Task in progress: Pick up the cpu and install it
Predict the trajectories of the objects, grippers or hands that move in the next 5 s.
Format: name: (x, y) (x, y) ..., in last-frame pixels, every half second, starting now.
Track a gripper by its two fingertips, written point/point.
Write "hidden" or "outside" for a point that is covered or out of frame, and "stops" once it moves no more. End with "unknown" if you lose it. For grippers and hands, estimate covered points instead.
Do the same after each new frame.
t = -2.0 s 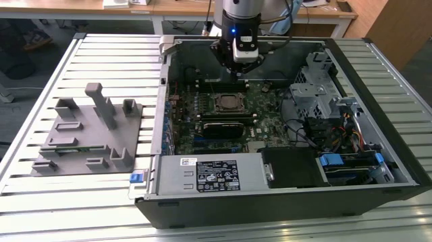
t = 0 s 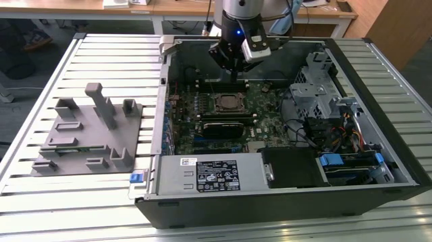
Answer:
gripper: (233, 84)/(233, 84) (233, 83)/(233, 83) (233, 83)/(233, 83) (230, 83)/(230, 83) (226, 84)/(226, 84) (222, 84)/(222, 84) (218, 84)/(217, 84) (213, 84)/(213, 84) (209, 84)/(209, 84) (206, 85)/(206, 85) (205, 85)/(204, 85)

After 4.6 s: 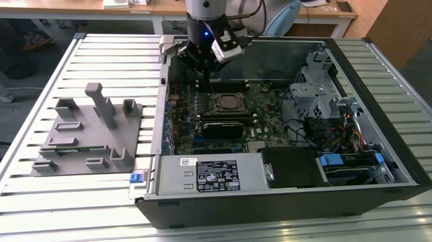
thin metal CPU socket lever: (211, 86) (211, 86) (211, 86) (211, 86) (211, 86) (212, 86) (221, 87) (227, 88) stops
gripper: (206, 85)/(206, 85) (205, 84)/(204, 84) (204, 84)/(204, 84) (204, 82)/(203, 82) (204, 81)/(203, 81) (207, 80)/(206, 80) (214, 80)/(213, 80) (221, 80)/(221, 80) (221, 79)/(221, 79) (222, 81)/(222, 81) (224, 82)/(224, 82)

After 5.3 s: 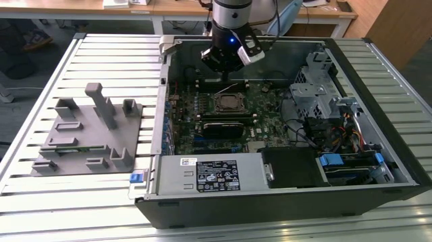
gripper: (224, 83)/(224, 83) (224, 84)/(224, 84) (225, 84)/(225, 84) (226, 85)/(226, 85) (227, 85)/(227, 85) (227, 87)/(227, 87) (228, 87)/(228, 87) (230, 87)/(229, 87) (232, 87)/(231, 87) stops

